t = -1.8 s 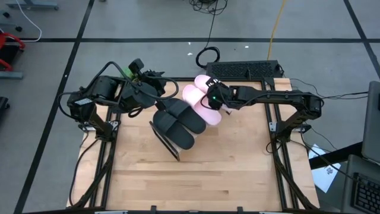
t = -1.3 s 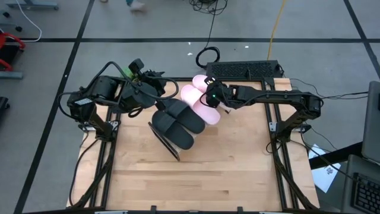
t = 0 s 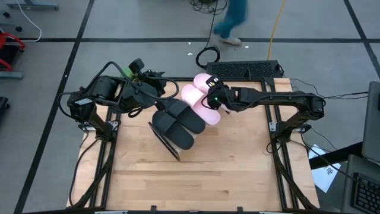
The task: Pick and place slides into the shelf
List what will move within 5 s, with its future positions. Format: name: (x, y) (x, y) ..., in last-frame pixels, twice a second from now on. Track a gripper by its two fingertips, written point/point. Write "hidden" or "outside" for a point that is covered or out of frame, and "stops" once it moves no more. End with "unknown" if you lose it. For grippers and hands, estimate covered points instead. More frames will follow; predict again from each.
robot's left gripper: (164, 72)/(168, 78) (165, 72)/(168, 78) (165, 72)/(168, 78) (164, 72)/(168, 78) (164, 75)/(168, 80) (145, 79)/(149, 84) (124, 86)/(127, 90) (135, 109)/(137, 113) (135, 115)/(137, 119) (136, 118)/(137, 122) (136, 125)/(136, 129)
robot's right gripper: (216, 82)/(215, 82) (219, 84)/(216, 80) (221, 80)/(219, 77) (235, 79)/(233, 75) (249, 80)/(251, 76) (265, 76)/(265, 76) (288, 77)/(288, 77) (276, 94)/(276, 94) (250, 110)/(250, 110) (253, 114)/(253, 114) (261, 115)/(261, 115)

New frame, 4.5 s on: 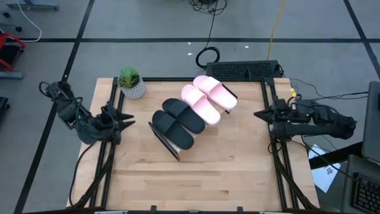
robot's left gripper: (136, 118)/(137, 122) (136, 125)/(136, 129) (145, 134)/(144, 138) (140, 127)/(139, 131) (145, 133)/(144, 138) (146, 138)/(144, 143) stops
robot's right gripper: (253, 114)/(253, 114) (261, 115)/(261, 115) (259, 115)/(259, 115) (249, 123)/(249, 123) (244, 125)/(244, 125) (239, 132)/(239, 132) (238, 132)/(238, 132) (241, 127)/(241, 127) stops

